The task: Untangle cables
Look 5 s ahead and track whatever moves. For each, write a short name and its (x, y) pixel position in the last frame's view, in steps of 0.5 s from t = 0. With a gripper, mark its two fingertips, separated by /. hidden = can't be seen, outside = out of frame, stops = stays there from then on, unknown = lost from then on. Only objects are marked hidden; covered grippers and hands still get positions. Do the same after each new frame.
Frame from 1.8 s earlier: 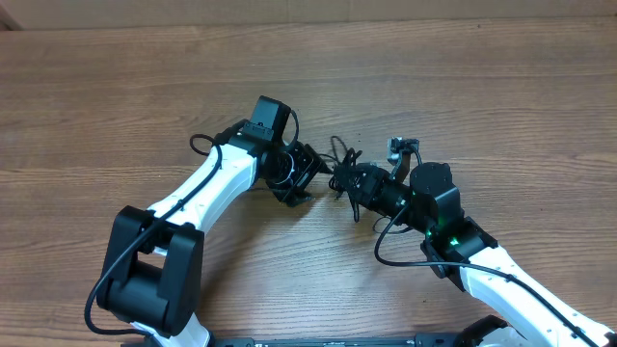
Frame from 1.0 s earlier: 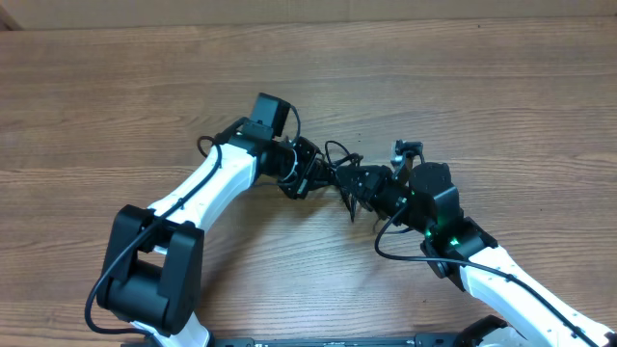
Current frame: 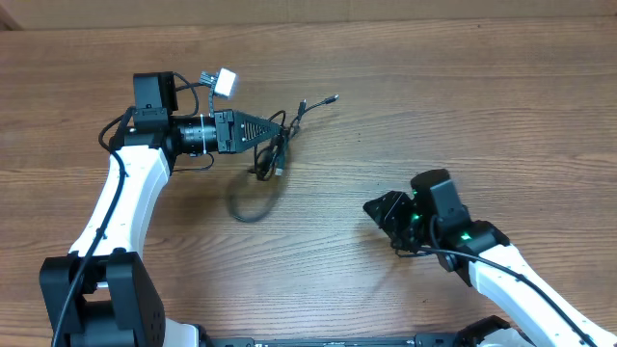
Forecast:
black cable with black plugs: (274, 153) (325, 173) (322, 186) (309, 176) (308, 177) (303, 180) (293, 157) (316, 157) (318, 158) (338, 159) (339, 155)
black cable with black plugs: (271, 160) (321, 180) (322, 191) (313, 179) (312, 180) (307, 183) (292, 166) (314, 170) (316, 170) (340, 164) (342, 158)
black cable with silver plugs: (265, 172) (314, 189) (315, 200) (306, 188) (304, 189) (297, 192) (282, 173) (304, 177) (307, 175) (336, 164) (338, 153)
robot's left gripper: (278, 128)/(278, 128) (325, 148)/(325, 148) (278, 162)/(300, 151) (252, 180)/(282, 169) (265, 198)/(286, 188) (275, 191)/(275, 191) (287, 147)/(287, 147) (311, 143)/(311, 143) (329, 150)/(329, 151) (337, 136)/(337, 136) (293, 105)/(293, 105)
robot's right gripper: (367, 208)/(381, 222) (363, 198)/(380, 218) (363, 203)/(384, 226) (364, 201)/(387, 225) (364, 200)/(388, 226) (363, 200)/(388, 227) (342, 207)/(350, 210) (322, 203)/(334, 217) (324, 165)/(340, 190) (333, 186)/(356, 215) (367, 197)/(394, 228)

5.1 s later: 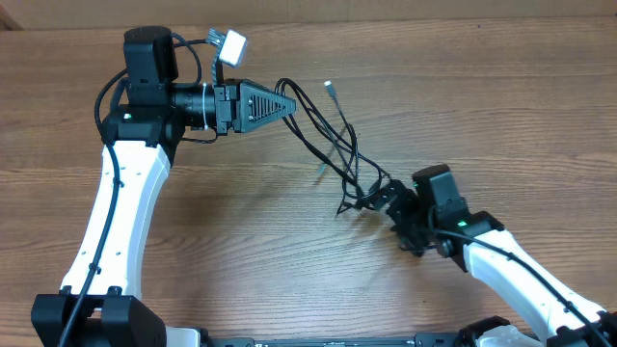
black cable with black plugs: (337, 154) (311, 153) (294, 160) (281, 170) (275, 164) (275, 164) (281, 165) (307, 170) (324, 162) (323, 152) (337, 161)
black cable with black plugs: (340, 157) (327, 154) (315, 163) (303, 177) (300, 175) (300, 174) (303, 174) (319, 177) (328, 172) stops
black cable with silver plugs: (336, 151) (315, 153) (305, 161) (299, 172) (294, 169) (294, 169) (298, 169) (309, 176) (318, 170) (317, 163) (319, 168)
robot's left gripper: (292, 104)/(292, 104) (262, 102)/(262, 102) (266, 134)/(288, 130) (254, 156)/(285, 153) (226, 115)/(256, 108) (229, 133)/(244, 127) (259, 125)/(259, 125) (330, 138)/(330, 138) (335, 111)/(336, 111) (342, 110)/(342, 110) (366, 118)/(366, 118)
robot's right gripper: (373, 200)/(400, 232) (435, 203)/(456, 241) (406, 199)/(428, 226) (403, 199)/(425, 224) (406, 199)/(430, 224) (407, 199)/(432, 224) (407, 203)/(431, 229) (407, 199)/(431, 224) (394, 198)/(409, 221) (362, 170)/(375, 185) (337, 165)/(355, 180)

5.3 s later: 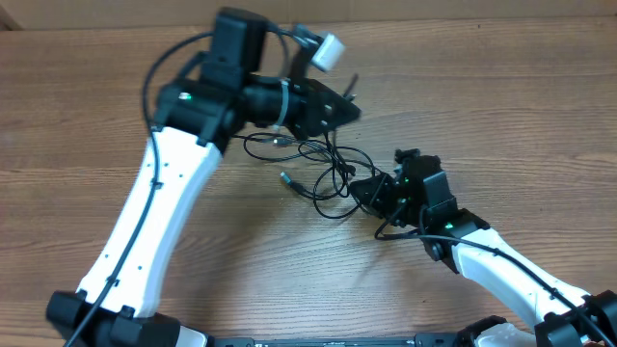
black cable with black plugs: (336, 161) (320, 145) (317, 135) (325, 128) (309, 115) (280, 121) (272, 153) (277, 133) (282, 126) (285, 125) (290, 110)
black cable with black plugs: (320, 166) (315, 160) (315, 159) (334, 160) (353, 162) (351, 168) (324, 184) (323, 188) (324, 188) (324, 189) (330, 192)
black cable with silver plugs: (314, 172) (314, 165) (317, 163) (329, 163) (338, 163) (334, 167) (320, 189) (321, 196) (322, 197) (321, 199) (323, 202)
robot's left gripper: (354, 110)/(354, 110) (276, 80)/(276, 80) (316, 81)/(316, 81) (337, 71)/(337, 71) (268, 23)/(269, 23) (243, 47)/(245, 47) (236, 66)/(236, 66) (239, 15)/(239, 15) (266, 11)/(266, 11) (280, 23)/(280, 24) (270, 52)/(271, 52)
robot's right gripper: (354, 188)/(354, 188) (401, 195)/(407, 201) (341, 161)/(358, 162) (317, 175)/(340, 182) (376, 174)/(395, 189) (350, 173)/(350, 173) (348, 177)/(364, 185) (362, 164)/(393, 176) (312, 133)/(344, 112) (267, 134)/(286, 116) (308, 92)/(308, 92)

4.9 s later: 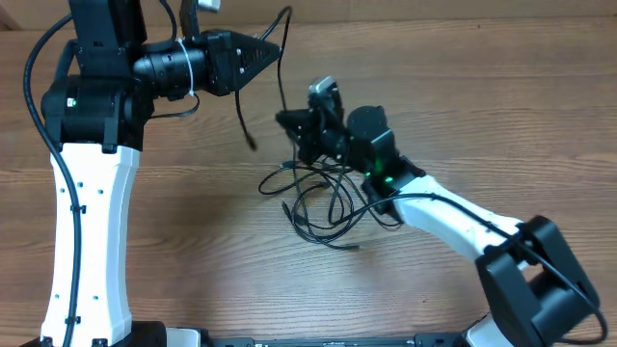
black cable with black plugs: (285, 123) (427, 82) hidden hidden hidden hidden hidden hidden hidden hidden hidden
black cable with black plugs: (326, 193) (336, 186) (338, 183) (338, 183) (338, 183) (338, 183) (338, 183) (338, 183) (339, 183) (334, 184) (328, 184)
black cable with silver plugs: (321, 203) (326, 195) (326, 192) (326, 192) (326, 192) (326, 192) (326, 192) (326, 192) (325, 189) (316, 188) (305, 188)
robot's left gripper: (276, 51)/(276, 51) (230, 79)/(272, 71) (232, 99)/(274, 85) (232, 103)/(274, 89) (239, 108)/(281, 94) (250, 117)/(294, 107) (265, 169)/(311, 160) (296, 177)/(310, 145) (300, 150)/(300, 150) (290, 172)/(290, 172) (278, 156)/(278, 156)
robot's right gripper: (285, 110)/(285, 110) (496, 23)/(496, 23) outside outside outside (586, 142)/(606, 187) (453, 151)/(482, 184) (423, 164)/(458, 191) stops

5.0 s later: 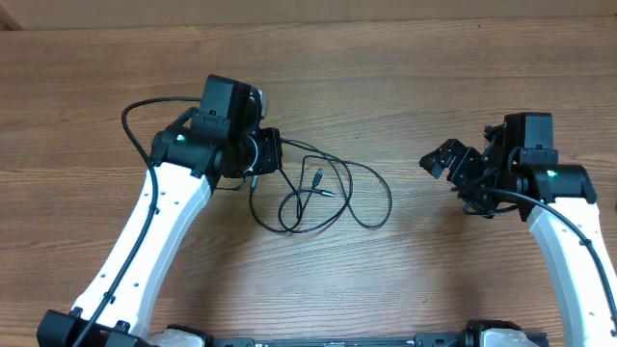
black cable with black plugs: (328, 184) (328, 187) (331, 187) (334, 187) (332, 186) (331, 187) (381, 156) (441, 144) (598, 77) (544, 58) hidden
black cable with silver plugs: (305, 188) (305, 191) (308, 192) (309, 194) (308, 196) (304, 198) (305, 180) (249, 177) (222, 181) (254, 178) (289, 177)
robot's left gripper: (278, 156)/(278, 156) (275, 168)/(275, 168) (297, 186)/(297, 186) (298, 183)/(298, 183) (301, 161)/(302, 161) (298, 159)/(298, 159) (223, 186)/(223, 186) (141, 191)/(141, 191) (140, 194)/(141, 194) (199, 184)/(200, 183) (272, 155)/(272, 155)
robot's right gripper: (424, 164)/(458, 192) (423, 164)/(458, 191) (424, 164)/(458, 191) (425, 154)/(459, 181) (353, 152)/(383, 171) (312, 199)/(312, 199) (421, 107)/(421, 107) (520, 120)/(520, 120) outside (598, 30)/(598, 30) outside

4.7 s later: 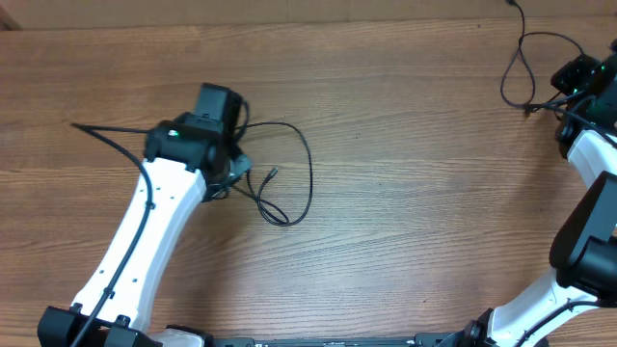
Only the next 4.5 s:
black cable with black plugs: (538, 63) hidden (581, 85) (582, 107) stops
black cable with silver plugs: (272, 177) (301, 176) (315, 186) (318, 185) (321, 173) (321, 172) (321, 173) (313, 175) (306, 183) (305, 188)
robot's left gripper: (227, 174)/(227, 174) (283, 158)/(284, 158) (299, 170)/(299, 170) (327, 136)/(328, 136) (295, 153)/(320, 148) (219, 164)/(258, 138) (222, 168)/(261, 141) stops
robot's right gripper: (586, 61)/(586, 61) outside (584, 41)/(597, 48) (565, 55)/(598, 87) (432, 98)/(466, 115) (350, 162)/(388, 153) (339, 165)/(379, 157) (352, 172)/(354, 172) (338, 204)/(338, 204) (338, 208)/(338, 208)

